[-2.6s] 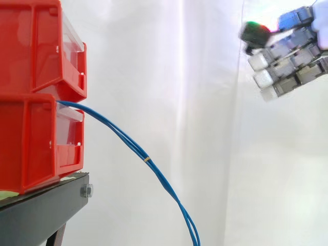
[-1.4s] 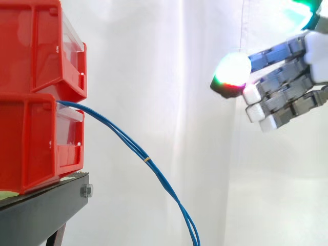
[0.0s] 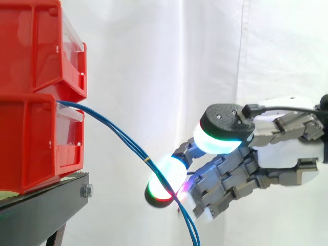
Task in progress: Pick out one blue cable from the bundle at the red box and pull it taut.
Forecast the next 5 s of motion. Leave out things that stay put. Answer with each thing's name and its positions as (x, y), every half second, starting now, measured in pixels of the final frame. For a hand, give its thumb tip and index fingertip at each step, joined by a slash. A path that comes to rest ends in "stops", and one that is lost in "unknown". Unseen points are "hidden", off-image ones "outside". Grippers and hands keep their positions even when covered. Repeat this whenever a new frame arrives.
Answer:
blue cable: (146, 158) (146, 158) (146, 158) (148, 156) (153, 153) (158, 150) (164, 147) (171, 145) (181, 141) (193, 132) (197, 125)
blue cable: (147, 159) (147, 159) (147, 159) (149, 157) (154, 154) (158, 150) (164, 148) (171, 146) (180, 141) (190, 131) (195, 124)
blue cable: (144, 159) (144, 159) (144, 159) (147, 157) (152, 154) (156, 151) (162, 148) (169, 146) (179, 141) (192, 132) (196, 124)
five-fingered robot hand: (206, 143)/(163, 184) (194, 153)/(148, 190) (182, 163)/(134, 195) (175, 158)/(129, 191) (171, 145)/(130, 183) (167, 131)/(131, 174) (166, 127)/(135, 166) (167, 129)/(141, 160) (172, 123)/(151, 146) (189, 115)/(164, 135) (186, 92)/(167, 127)

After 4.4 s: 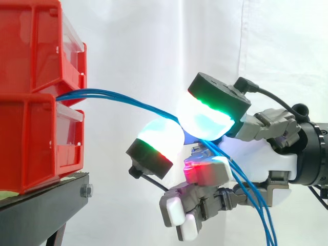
blue cable: (192, 133) (196, 126) (197, 123) (198, 120) (199, 117) (199, 116) (199, 115) (199, 114) (199, 114) (194, 113) (195, 114)
blue cable: (190, 133) (194, 125) (195, 121) (195, 119) (196, 116) (194, 114) (193, 111) (192, 110) (194, 112) stops
blue cable: (191, 133) (195, 126) (197, 122) (198, 120) (200, 118) (198, 115) (199, 114) (200, 114) (200, 115) (194, 114) (194, 114)
five-fingered robot hand: (190, 120)/(163, 136) (186, 97)/(166, 129) (188, 94)/(167, 124) (192, 95)/(167, 120) (195, 97)/(167, 117) (194, 96)/(167, 115) (191, 97)/(170, 113) (188, 94)/(171, 112) (187, 78)/(162, 113) (181, 92)/(163, 112) (185, 95)/(169, 113)

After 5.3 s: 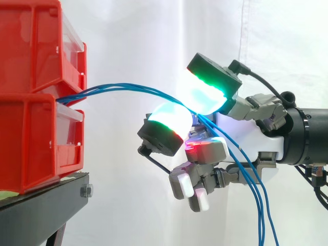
blue cable: (197, 115) (202, 114) (206, 116) (203, 113) (202, 110) (205, 109) (204, 109) (196, 112) (193, 110) (202, 114) (210, 108)
blue cable: (194, 113) (194, 113) (195, 112) (195, 110) (196, 112) (181, 134) (100, 162) (122, 163) (115, 162) (100, 162) (117, 160)
blue cable: (195, 114) (197, 114) (196, 111) (195, 108) (195, 106) (201, 106) (199, 107) (192, 109) (189, 106) (202, 111) (207, 106)
five-fingered robot hand: (189, 96)/(173, 114) (193, 101)/(174, 115) (201, 94)/(165, 113) (194, 93)/(167, 110) (190, 96)/(169, 108) (200, 107)/(172, 107) (202, 95)/(165, 107) (185, 78)/(157, 109) (183, 90)/(163, 108) (191, 85)/(166, 111) (179, 78)/(168, 105)

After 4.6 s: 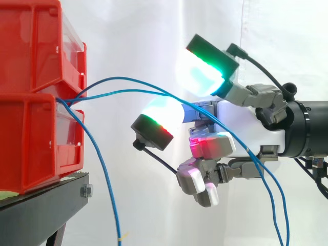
blue cable: (202, 112) (212, 107) (210, 108) (217, 105) (221, 104) (221, 101) (220, 101) (217, 103) (216, 104) (214, 104) (212, 104)
blue cable: (102, 162) (121, 159) (124, 159) (118, 160) (118, 159) (120, 159) (121, 160) (121, 160) (118, 159) (126, 156) (134, 152)
blue cable: (201, 110) (209, 105) (207, 105) (216, 113) (218, 113) (219, 109) (219, 108) (217, 109) (217, 109) (213, 108) (209, 106)
five-fingered robot hand: (187, 79)/(165, 109) (177, 78)/(169, 104) (182, 83)/(171, 101) (194, 93)/(172, 98) (199, 91)/(173, 97) (192, 76)/(170, 95) (183, 72)/(169, 96) (174, 77)/(170, 100) (177, 78)/(171, 100) (184, 81)/(176, 102) (191, 84)/(181, 103)

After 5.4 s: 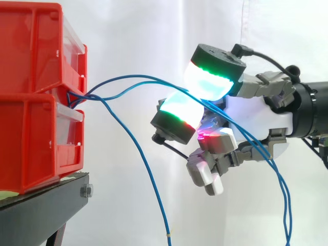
blue cable: (210, 105) (215, 118) (218, 123) (225, 125) (227, 125) (227, 126) (226, 123) (225, 118) (224, 113) (221, 108) (218, 104)
blue cable: (140, 150) (129, 156) (118, 158) (119, 157) (119, 157) (118, 157) (120, 157) (124, 157) (127, 157) (129, 156) (130, 155)
blue cable: (206, 106) (164, 153) (117, 160) (119, 160) (119, 160) (118, 160) (120, 160) (123, 160) (126, 159) (128, 158) (129, 157)
five-fingered robot hand: (196, 86)/(186, 104) (214, 107)/(202, 127) (214, 106)/(204, 133) (204, 101)/(203, 131) (205, 106)/(204, 130) (207, 107)/(204, 131) (209, 105)/(204, 128) (210, 102)/(203, 122) (212, 98)/(203, 116) (212, 95)/(202, 112) (211, 92)/(201, 108)

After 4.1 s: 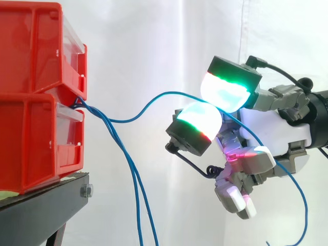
blue cable: (223, 112) (221, 107) (218, 103) (215, 101) (216, 106) (217, 112) (217, 114) (216, 115) (214, 116) (203, 144) (189, 186)
blue cable: (128, 157) (129, 156) (130, 155) (131, 154) (130, 156) (129, 157) (128, 158) (128, 158) (128, 158) (134, 159) (143, 159)
blue cable: (127, 159) (128, 158) (130, 157) (130, 156) (129, 157) (128, 159) (127, 159) (127, 159) (127, 159) (133, 160) (141, 161)
five-fingered robot hand: (212, 97)/(202, 115) (211, 94)/(202, 111) (211, 92)/(201, 107) (211, 90)/(201, 106) (213, 96)/(203, 112) (215, 102)/(205, 119) (215, 105)/(205, 122) (216, 107)/(205, 124) (216, 109)/(206, 126) (233, 148)/(223, 166) (258, 207)/(250, 226)

